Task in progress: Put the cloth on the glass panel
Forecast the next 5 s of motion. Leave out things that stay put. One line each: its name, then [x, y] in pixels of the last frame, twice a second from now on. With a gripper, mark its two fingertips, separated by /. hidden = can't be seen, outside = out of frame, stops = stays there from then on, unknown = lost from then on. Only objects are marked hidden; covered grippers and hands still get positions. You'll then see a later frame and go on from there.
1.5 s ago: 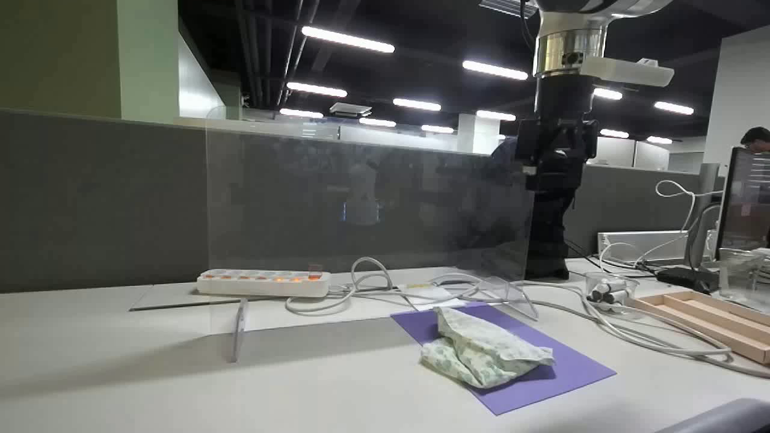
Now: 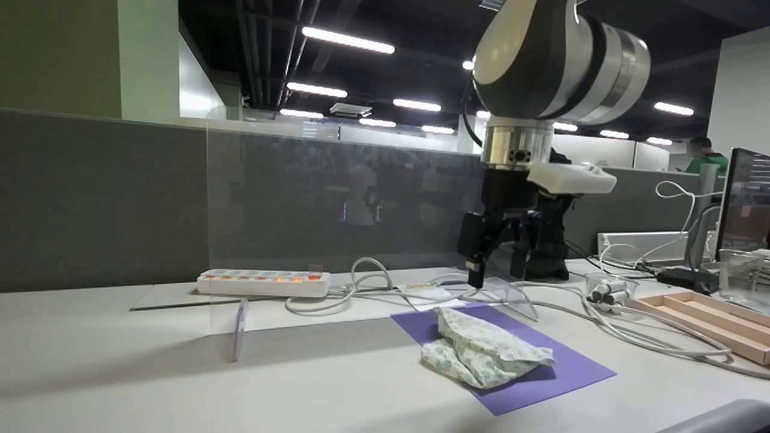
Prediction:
white cloth with green pattern: [484, 349] [484, 349] [484, 350] [474, 342] [448, 310] [439, 284] [401, 225] [361, 154] [367, 121] [371, 131] [374, 137]
gripper: [514, 276]/[478, 286] [517, 336]/[481, 351] [502, 355]/[483, 363] [474, 352]/[473, 352] [443, 262]/[442, 262] [439, 214]/[438, 214] [394, 175]/[393, 175] [366, 86]/[365, 86] [382, 79]/[381, 79] [391, 97]/[390, 97] [394, 98]/[393, 98]

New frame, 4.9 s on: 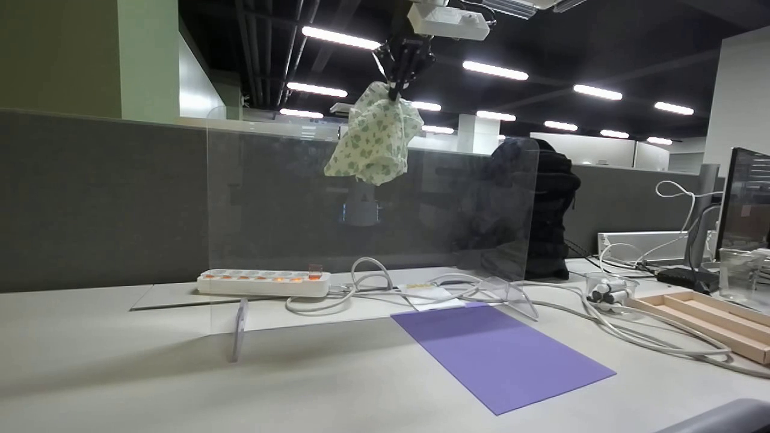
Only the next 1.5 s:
gripper: [393, 97]/[392, 97] [391, 97]/[389, 97] [404, 104]/[382, 103] [417, 102]/[374, 100]

